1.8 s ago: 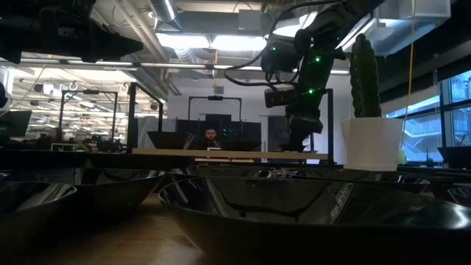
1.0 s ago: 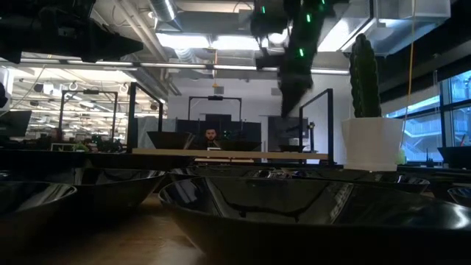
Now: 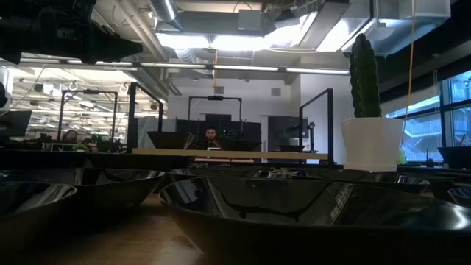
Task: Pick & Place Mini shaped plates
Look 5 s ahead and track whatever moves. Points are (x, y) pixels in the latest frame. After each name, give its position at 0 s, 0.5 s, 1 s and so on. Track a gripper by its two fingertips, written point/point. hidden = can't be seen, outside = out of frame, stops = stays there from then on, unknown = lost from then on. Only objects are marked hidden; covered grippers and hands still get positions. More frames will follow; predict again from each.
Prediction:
black angular bowl: (85, 169) (85, 169) (85, 169) (85, 169) (85, 169) (85, 169) (85, 169) (85, 168) (99, 110) (153, 89) (168, 100)
robot's left gripper: (142, 48)/(142, 48) (142, 47)/(142, 47) (137, 29)/(137, 29) (159, 15)/(158, 15) (108, 105)/(102, 104) (97, 138)/(79, 137) (93, 167)/(71, 170) (89, 170)/(80, 171) (106, 108)/(106, 108) (163, 78)/(163, 78) (174, 100)/(174, 100)
robot's right gripper: outside outside (361, 17)/(360, 17) (360, 19)/(360, 19) stops

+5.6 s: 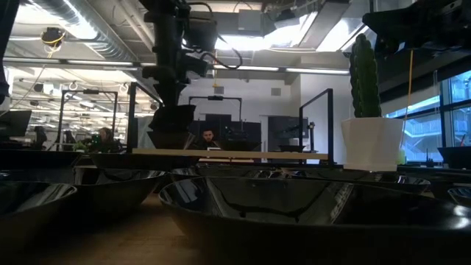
black angular bowl: (172, 119) (170, 133) (169, 139) stops
robot's left gripper: (172, 115)/(172, 115) (172, 115)/(171, 116) (174, 62)/(172, 62) outside outside (118, 11)/(118, 11) (124, 37)/(124, 37) stops
robot's right gripper: (362, 21)/(361, 21) (362, 21)/(361, 21) (362, 21)/(361, 21) (362, 21)/(361, 22) (362, 23)/(361, 24) (361, 26)/(360, 27) (358, 32)/(357, 33) (341, 4)/(341, 4) (262, 52)/(261, 53) (231, 117)/(230, 118) (240, 144)/(235, 148)

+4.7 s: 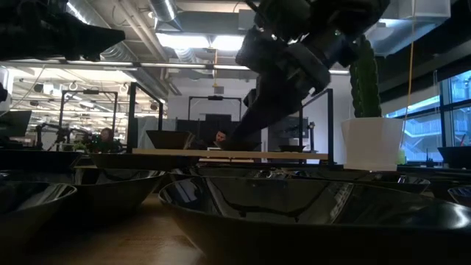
shallow black plate: (233, 176) (233, 176) (233, 176) (230, 166) (238, 107) (253, 56) (258, 40) (235, 83) (231, 123) (235, 136) (238, 145)
robot's right gripper: (234, 135)/(232, 136) (238, 155)/(233, 157) (239, 172)/(234, 173) (232, 166)/(232, 166) (236, 116)/(236, 116) (267, 23)/(267, 23) (268, 46)/(268, 46) (239, 80)/(239, 80) (242, 120)/(242, 120) (249, 126)/(249, 126) (250, 128)/(254, 129)

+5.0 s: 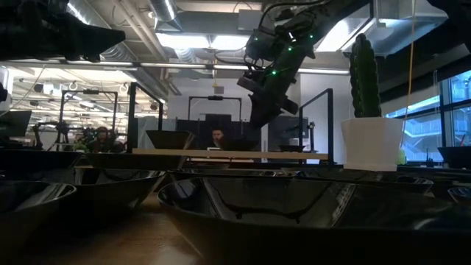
small black square dish: (444, 186) (444, 186) (444, 186) (444, 186) (444, 186) (444, 186) (444, 186) (444, 186) (398, 145) (352, 104) (306, 63)
robot's right gripper: (250, 128)/(254, 129) (232, 60)/(233, 63) outside (340, 59)/(339, 60) (345, 70)/(344, 70) (394, 109)/(392, 109) (467, 162)/(430, 157) (461, 185)/(432, 176) (454, 195)/(434, 187) (419, 163)/(418, 163) (314, 63)/(314, 63)

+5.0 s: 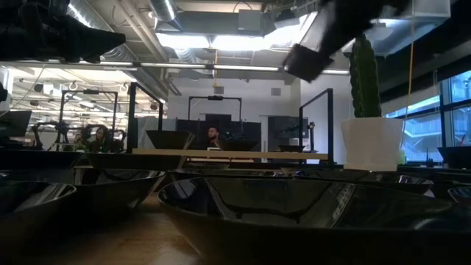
small black square dish: (306, 63) (285, 105) (286, 132) (287, 135) (287, 138) (291, 140) (291, 147) stops
robot's right gripper: (314, 63)/(314, 63) (289, 104)/(289, 104) (287, 131)/(287, 130) (288, 131)/(288, 131) (289, 139)/(289, 139) (293, 141)/(293, 140) (294, 145)/(293, 140) (267, 97)/(266, 95) outside (348, 20)/(347, 21) (350, 37)/(349, 38)

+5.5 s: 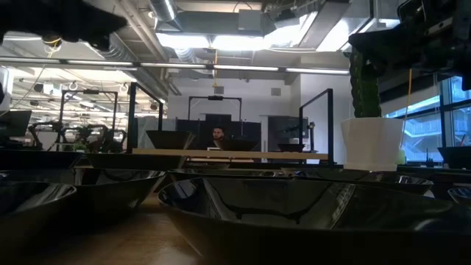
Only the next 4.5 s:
robot's left gripper: (128, 27)/(128, 27) (75, 73)/(72, 72) outside (8, 113)/outside (15, 127)/outside (4, 139)/outside (15, 142)/outside (1, 124)/outside outside outside

